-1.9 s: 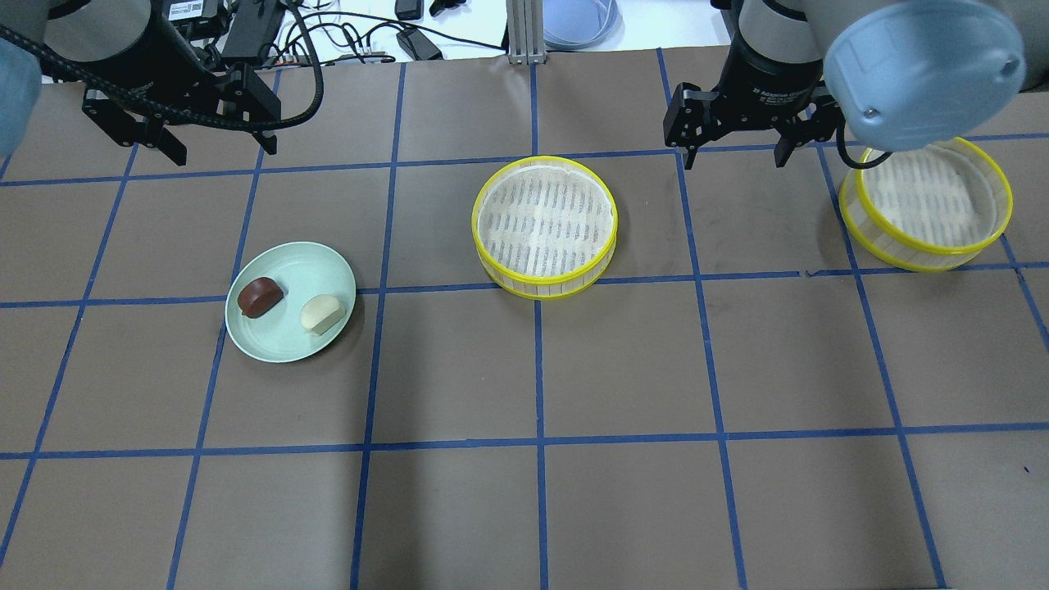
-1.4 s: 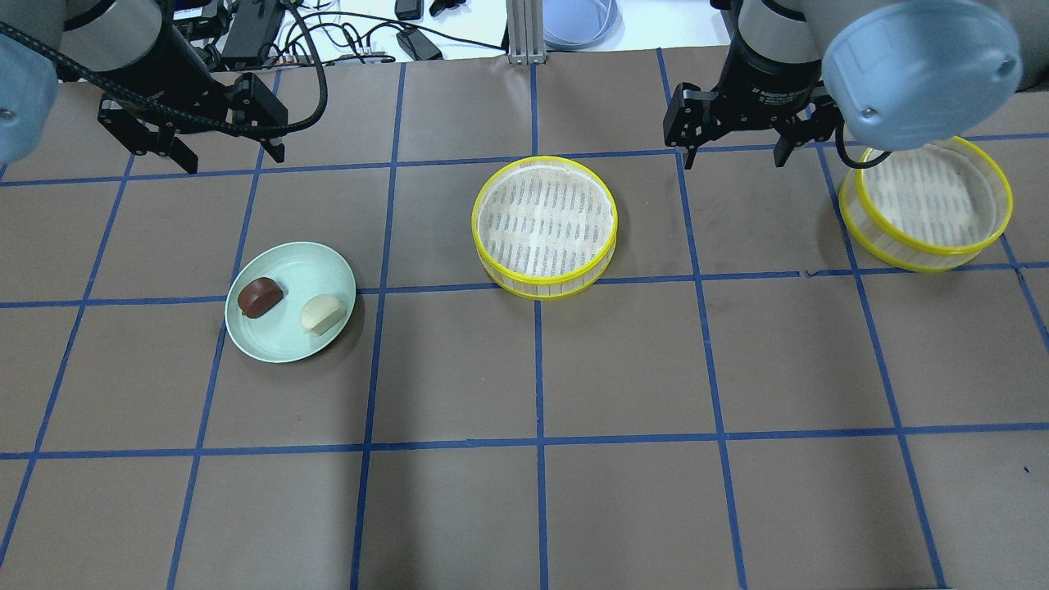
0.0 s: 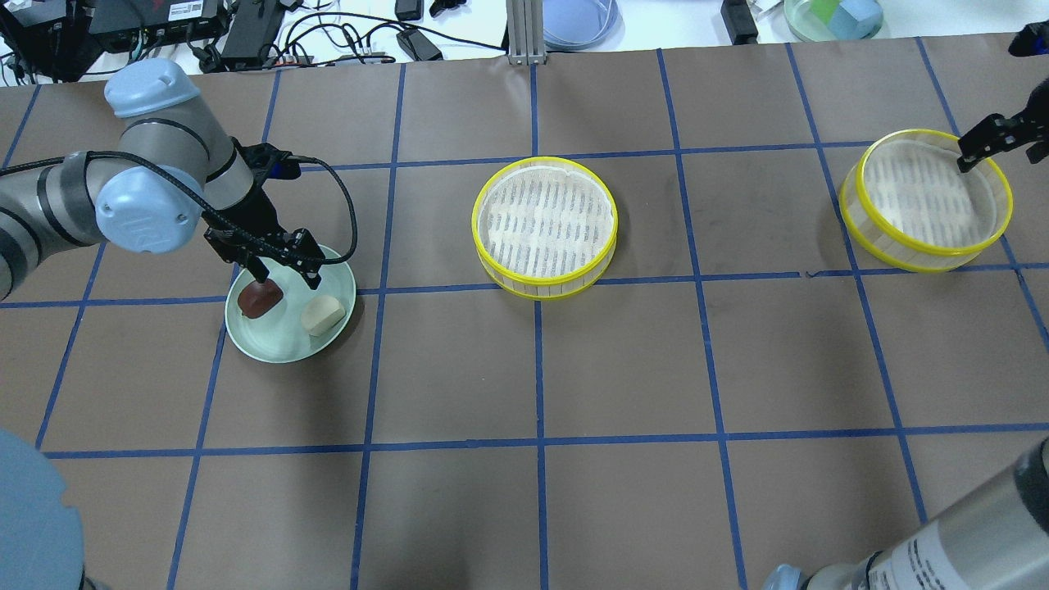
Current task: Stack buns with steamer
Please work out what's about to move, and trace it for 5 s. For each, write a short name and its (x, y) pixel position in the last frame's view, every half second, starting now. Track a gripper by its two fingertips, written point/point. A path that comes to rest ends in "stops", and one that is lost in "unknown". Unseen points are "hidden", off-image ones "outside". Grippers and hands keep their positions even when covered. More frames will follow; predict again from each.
white bun: (321, 313) (321, 313) (321, 313) (326, 297) (356, 226) (387, 155) (480, 173) (499, 201) (495, 213) hidden hidden
yellow-rimmed steamer tray: (926, 202) (926, 202) (927, 203) (930, 205) (934, 203) (938, 202) (933, 198) (887, 170) (785, 144) (665, 160) (545, 175)
robot's left gripper: (269, 282)/(318, 287) (284, 300)/(324, 305) (300, 313)/(322, 315) (306, 303)/(310, 304) (304, 228)/(309, 227) (388, 153)/(391, 152) (477, 174)/(479, 172) (495, 203)/(501, 199) (470, 201)/(511, 168) (356, 170)/(407, 138) (231, 207)/(291, 205)
robot's right gripper: (971, 169)/(1034, 162) (982, 189)/(1037, 180) (979, 195)/(1011, 190) (994, 192)/(999, 191) (1002, 187)/(1007, 186) (1001, 187)/(1006, 186) (1000, 185)/(1006, 184) (962, 155)/(968, 154) (864, 134)/(871, 134) (707, 158)/(714, 159) (620, 192)/(625, 193)

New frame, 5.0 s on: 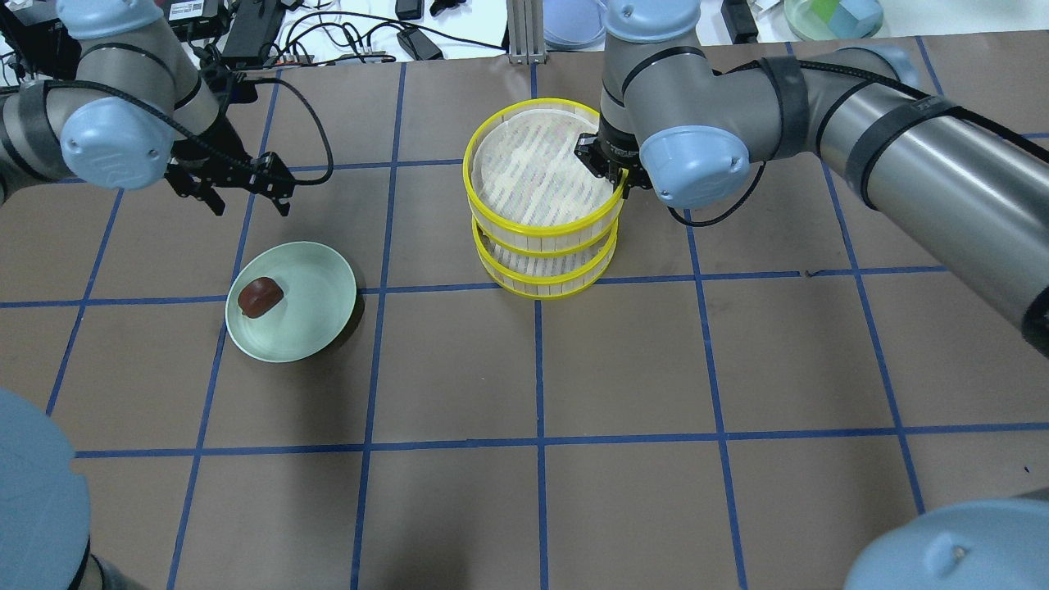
brown bun: (259, 297) (259, 297) (259, 298) (255, 285) (247, 256) (239, 226) (232, 220) (229, 215) (238, 197) (304, 172) (377, 173)
yellow-rimmed steamer tray: (543, 175) (542, 189) (543, 200) stops
robot's left gripper: (230, 208)/(290, 207) (227, 265)/(276, 277) (240, 285)/(282, 300) (259, 293)/(272, 298) (252, 265)/(257, 267) (239, 221)/(243, 222) (233, 215)/(238, 216) (230, 211)/(235, 212) (233, 191)/(238, 192) (295, 167)/(301, 167) (391, 144)/(396, 140)
robot's right gripper: (619, 192)/(625, 193) (615, 202)/(620, 204) (616, 216)/(622, 217) (615, 222)/(620, 224) (614, 218)/(620, 220) (614, 216)/(619, 218) (615, 218)/(620, 219) (615, 220)/(621, 222) (603, 218)/(630, 226) (593, 183)/(648, 198) (642, 157)/(718, 166)

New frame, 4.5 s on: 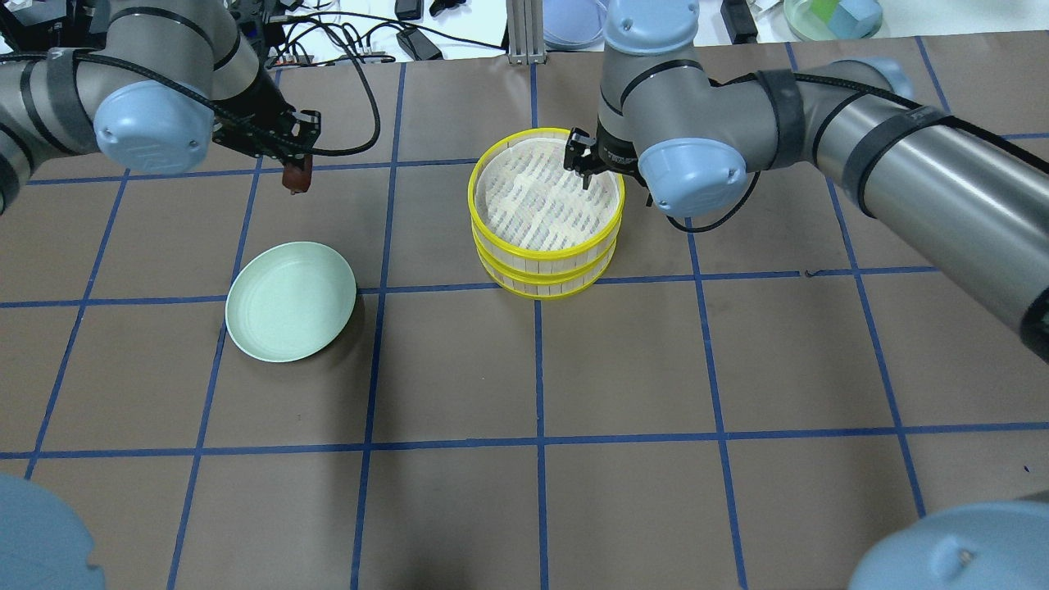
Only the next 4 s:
brown bun: (297, 172) (370, 173) (443, 174) (502, 173) (511, 166) (503, 172) stops
robot's left gripper: (287, 169)/(293, 169) (383, 145)/(387, 142) (472, 151)/(476, 147) (493, 174)/(499, 170) (473, 191)/(512, 156) (466, 191)/(512, 149) (396, 166)/(452, 134) (250, 143)/(322, 128) (154, 162)/(239, 158)
robot's right gripper: (593, 189)/(644, 204) (636, 156)/(711, 166) (679, 184)/(765, 183) (713, 182)/(801, 171) stops

